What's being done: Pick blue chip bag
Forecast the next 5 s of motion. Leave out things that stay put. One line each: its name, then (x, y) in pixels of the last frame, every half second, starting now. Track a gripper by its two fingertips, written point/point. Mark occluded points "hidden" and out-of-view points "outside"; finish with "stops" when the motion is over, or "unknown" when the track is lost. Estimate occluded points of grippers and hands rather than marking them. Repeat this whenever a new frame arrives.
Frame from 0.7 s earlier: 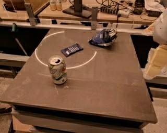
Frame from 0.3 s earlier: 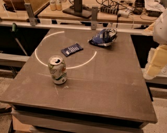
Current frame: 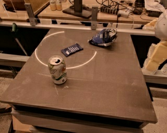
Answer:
blue chip bag: (104, 38) (104, 38) (104, 38) (104, 38) (104, 38) (104, 38) (104, 38) (104, 38) (101, 39) (97, 40) (97, 37)
robot gripper: (146, 72)/(144, 28) (139, 55)/(147, 16) (133, 47)/(146, 10) (126, 44)/(140, 9) (117, 43)/(127, 11) (110, 44)/(119, 13) (108, 46)/(118, 18) (106, 47)/(115, 24) (103, 45)/(109, 29) (101, 44)/(105, 34) (103, 39)/(105, 32)

